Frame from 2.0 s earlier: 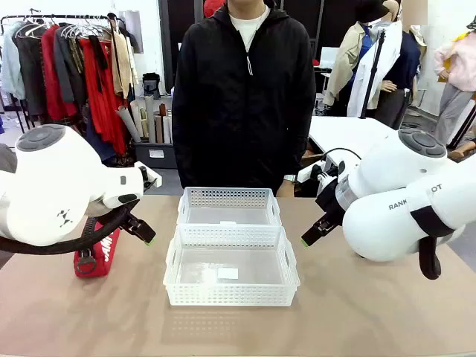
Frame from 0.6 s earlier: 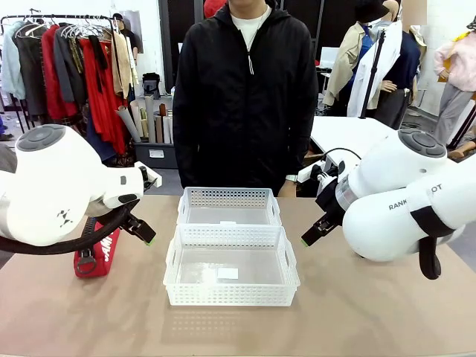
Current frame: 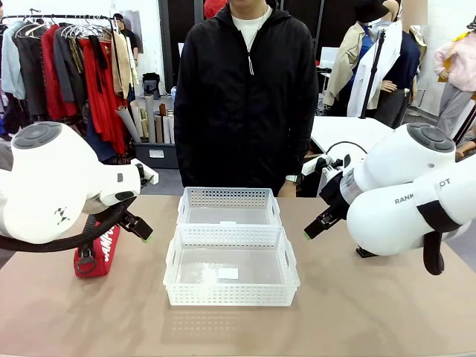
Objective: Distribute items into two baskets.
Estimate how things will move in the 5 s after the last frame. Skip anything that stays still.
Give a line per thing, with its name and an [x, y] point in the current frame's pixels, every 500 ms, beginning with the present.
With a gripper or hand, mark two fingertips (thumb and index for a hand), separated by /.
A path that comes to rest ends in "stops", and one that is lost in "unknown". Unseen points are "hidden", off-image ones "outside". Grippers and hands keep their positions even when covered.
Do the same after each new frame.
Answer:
hand on the left: outside outside outside [219, 199]/[213, 204] [222, 162]/[216, 164] [174, 127]/[168, 130] [152, 157]/[122, 176] [148, 163]/[118, 181] [149, 165]/[120, 184] stops
hand on the right: [277, 205]/[281, 213] [277, 205]/[281, 213] [277, 204]/[281, 213] [277, 204]/[281, 213] [276, 204]/[279, 212] [274, 202]/[277, 211] [271, 201]/[275, 210] [268, 199]/[273, 208] [268, 202]/[273, 211] [270, 202]/[274, 211] [272, 203]/[276, 212]
robot's left gripper: [147, 238]/[122, 223] [140, 221]/[115, 207] [95, 187]/[75, 178] [75, 157]/[56, 155] [52, 152]/[38, 151] [41, 151]/[28, 150] [44, 148]/[31, 147] [44, 148]/[31, 147] [44, 148]/[31, 147] [53, 151]/[38, 151] [84, 166]/[61, 166]
robot's right gripper: [330, 220]/[307, 236] [341, 211]/[317, 225] [378, 186]/[356, 195] [418, 163]/[398, 162] [432, 154]/[417, 150] [443, 155]/[428, 149] stops

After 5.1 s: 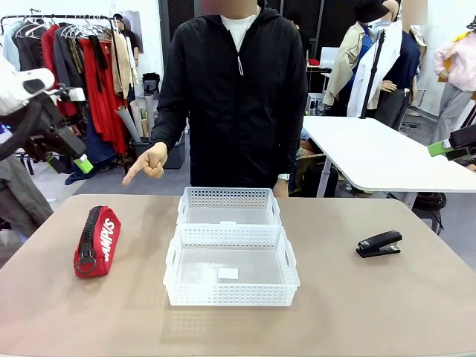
red CAMPUS pencil case: [97, 242] [97, 242] [97, 242] [97, 242] [97, 242] [97, 242] [97, 242] [97, 243] [98, 243] [101, 225] [91, 193]
hand on the left: [152, 166]/[123, 184] [151, 169]/[122, 187] [149, 172]/[120, 190] [150, 173]/[121, 192] [151, 173]/[123, 193] [152, 173]/[124, 193] [152, 172]/[125, 193] [155, 169]/[128, 190] [204, 178]/[206, 183] outside outside
robot's left gripper: [87, 170]/[63, 170] [97, 185]/[66, 186] [99, 198]/[65, 199] [101, 218]/[67, 219] [103, 233]/[69, 235] [104, 238]/[72, 240] [101, 241]/[83, 243] [96, 243]/[93, 244] [96, 243]/[94, 244] [98, 227]/[96, 228] [84, 190]/[82, 190]

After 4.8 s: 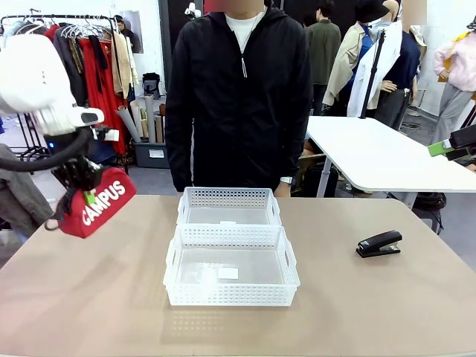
red CAMPUS pencil case: [96, 202] [83, 180] [76, 183] [76, 183] [77, 183] [77, 183] [77, 183] [77, 183] [83, 183] [102, 180] [122, 177]
hand on the left: outside outside outside outside [228, 176]/[222, 181] [245, 110]/[248, 98] [240, 150]/[226, 160] [236, 155]/[219, 167] [234, 152]/[218, 165] [235, 155]/[220, 168] [237, 158]/[222, 171]
hand on the right: [274, 206]/[278, 215] [275, 207]/[279, 216] [276, 208]/[280, 216] [275, 208]/[279, 216] [274, 207]/[278, 216] [272, 205]/[276, 214] [268, 204]/[273, 213] [265, 203]/[270, 212] [265, 204]/[269, 213] [267, 205]/[271, 214] [269, 206]/[274, 215]
robot's left gripper: [92, 204]/[89, 204] [75, 180]/[73, 179] [68, 182]/[66, 182] [68, 183]/[67, 183] [68, 183]/[67, 183] [68, 183]/[67, 183] [68, 183]/[67, 183] [68, 183]/[67, 183] [73, 182]/[72, 181] [91, 177]/[90, 177] [112, 177]/[111, 176]

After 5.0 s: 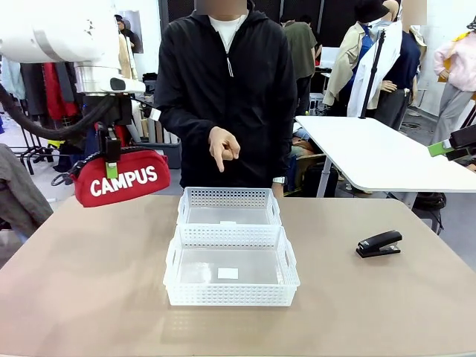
red CAMPUS pencil case: [122, 177] [137, 184] [156, 184] [129, 176] [78, 185] [80, 190] stops
hand on the left: [237, 158]/[222, 171] [239, 158]/[225, 172] [240, 88]/[234, 71] [251, 75]/[225, 39] [242, 80]/[218, 47] [240, 85]/[216, 54] [243, 95]/[220, 69] [246, 137]/[226, 132] [249, 177]/[230, 192] [248, 186]/[229, 205] [245, 183]/[228, 203]
hand on the right: [269, 206]/[274, 215] [271, 208]/[275, 216] [271, 208]/[275, 216] [270, 206]/[274, 215] [267, 205]/[271, 214] [267, 205]/[271, 214] [269, 206]/[273, 215] [275, 207]/[279, 216] [283, 209]/[286, 218] [286, 209]/[289, 218] [274, 207]/[278, 215]
robot's left gripper: [112, 177]/[111, 176] [128, 184]/[127, 184] [148, 184]/[148, 183] [122, 177]/[122, 176] [65, 186]/[64, 185] [69, 190]/[69, 188] stops

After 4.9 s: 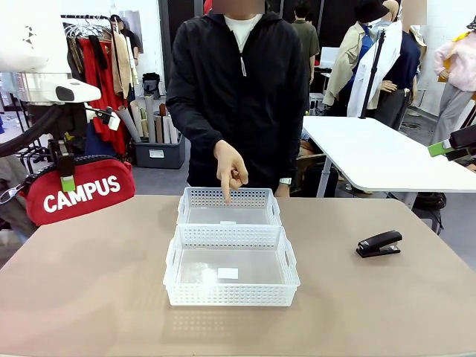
red CAMPUS pencil case: [80, 190] [87, 191] [94, 200] [118, 212] [145, 220] [169, 229] [190, 231] [210, 234] [224, 243] [232, 254] [235, 263]
robot's left gripper: [69, 189]/[68, 188] [75, 190]/[74, 189] [84, 200]/[84, 198] [106, 212]/[106, 210] [132, 218]/[133, 217] [159, 229]/[159, 226] [182, 228]/[182, 226] [200, 232]/[201, 230] [214, 240]/[214, 238] [224, 253]/[224, 251] [227, 262]/[227, 260]

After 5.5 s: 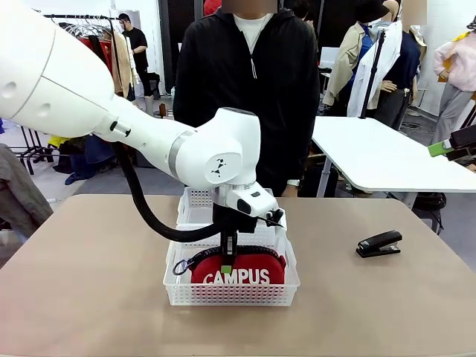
robot's left gripper: [228, 270]/[228, 268] [229, 272]/[229, 268] [229, 262]/[229, 245] [225, 239]/[223, 214] [221, 238]/[220, 214] [222, 238]/[221, 214] [222, 238]/[221, 214] [216, 215]/[211, 193] [151, 172]/[144, 155] [80, 158]/[72, 145] [20, 153]/[12, 141]

